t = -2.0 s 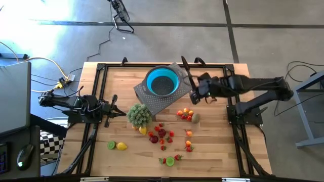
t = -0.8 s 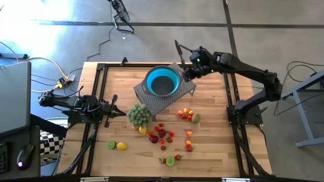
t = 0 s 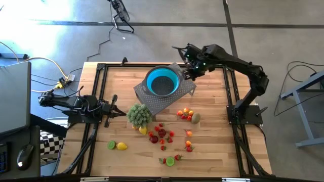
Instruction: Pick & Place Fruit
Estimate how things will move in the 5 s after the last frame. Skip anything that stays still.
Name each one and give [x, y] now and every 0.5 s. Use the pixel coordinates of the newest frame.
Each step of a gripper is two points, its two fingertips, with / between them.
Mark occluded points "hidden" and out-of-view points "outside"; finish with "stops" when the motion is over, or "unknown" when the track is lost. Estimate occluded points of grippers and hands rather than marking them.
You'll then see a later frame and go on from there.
black-handled knife: [184, 60] [183, 66] [180, 75] [180, 76] stops
robot's right gripper: [191, 79]/[192, 78] [191, 82]/[193, 82] [189, 87]/[190, 86] [187, 87]/[190, 86] [186, 85]/[189, 84] [192, 78]/[192, 78] [194, 81]/[194, 81] [191, 82]/[191, 82] [191, 82]/[191, 82] [190, 85]/[190, 85] [185, 86]/[185, 86]

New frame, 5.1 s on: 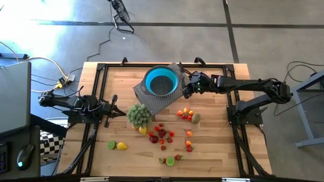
robot's right gripper: [185, 86]/[185, 86] [185, 77]/[185, 77] [187, 68]/[187, 68] [185, 66]/[185, 66] [181, 67]/[181, 67] [187, 73]/[187, 73] [186, 76]/[186, 76] [184, 77]/[184, 77] [183, 79]/[183, 79] [183, 78]/[183, 78] [189, 79]/[189, 79]

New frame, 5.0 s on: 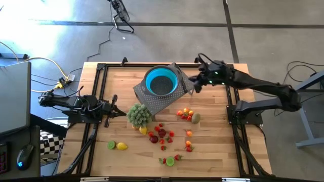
robot's left gripper: [127, 116]/[127, 116] [127, 116]/[127, 116] [127, 116]/[127, 116] [126, 113]/[126, 113] [127, 108]/[127, 108] stops
robot's right gripper: [189, 79]/[189, 79] [191, 98]/[191, 98] [190, 107]/[190, 107] [189, 104]/[189, 104] [187, 101]/[187, 100] [184, 108]/[185, 100] [185, 116]/[186, 108] [188, 121]/[189, 113] [188, 122]/[188, 115] [188, 119]/[188, 117] [188, 118]/[188, 117]

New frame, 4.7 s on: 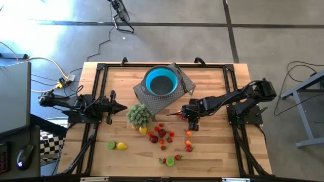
red-orange cherry: [189, 118] [189, 118] [179, 116] [168, 107] [162, 86] [162, 82] stops
robot's right gripper: [188, 119]/[188, 118] [188, 118]/[188, 117] [179, 116]/[179, 115] [168, 105]/[168, 105] [163, 82]/[163, 82] [163, 81]/[163, 81] [164, 81]/[164, 80] [168, 81]/[168, 79] [179, 92]/[179, 92] [184, 104]/[184, 103] [190, 111]/[190, 111]

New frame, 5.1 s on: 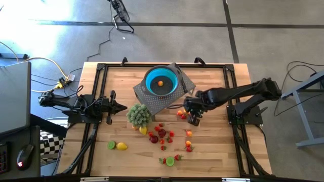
robot's right gripper: [192, 112]/[192, 112] [193, 114]/[193, 114] [198, 118]/[198, 118] [196, 126]/[196, 126] [192, 119]/[194, 119] [189, 115]/[196, 113] [192, 114]/[202, 114] [193, 116]/[203, 117] stops

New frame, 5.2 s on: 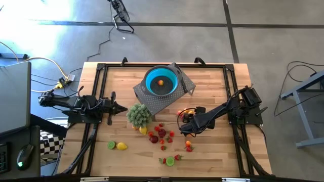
brown kiwi: hidden hidden hidden hidden [194, 103] [189, 91] [182, 77] [179, 68] [173, 65] [164, 69] [162, 77]
robot's right gripper: [194, 117]/[201, 118] [194, 117]/[202, 119] [194, 118]/[202, 119] [192, 115]/[199, 116] [189, 104]/[196, 104] [185, 89]/[191, 87] [174, 81]/[178, 76] [174, 70]/[177, 65] [166, 69]/[169, 63] [161, 76]/[164, 70] [160, 83]/[163, 77]

